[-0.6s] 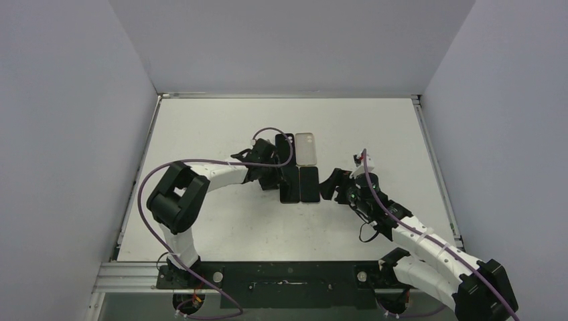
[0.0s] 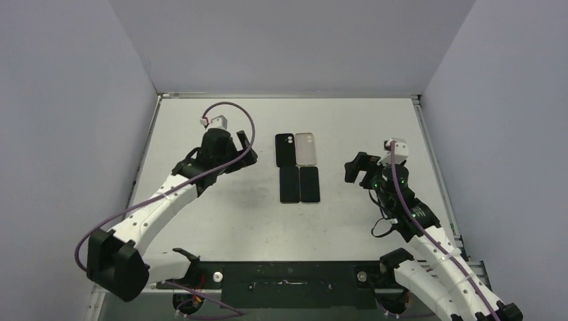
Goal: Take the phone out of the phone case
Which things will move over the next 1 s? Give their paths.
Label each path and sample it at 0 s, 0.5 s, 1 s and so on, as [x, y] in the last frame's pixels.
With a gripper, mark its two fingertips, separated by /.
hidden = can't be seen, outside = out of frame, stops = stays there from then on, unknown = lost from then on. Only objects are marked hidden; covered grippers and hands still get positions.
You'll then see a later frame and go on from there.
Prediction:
robot's left gripper: [232, 163]/[255, 155] [179, 170]/[208, 163] [156, 187]/[185, 175]
robot's right gripper: [346, 164]/[374, 168] [391, 159]/[424, 168] [399, 169]/[433, 180]

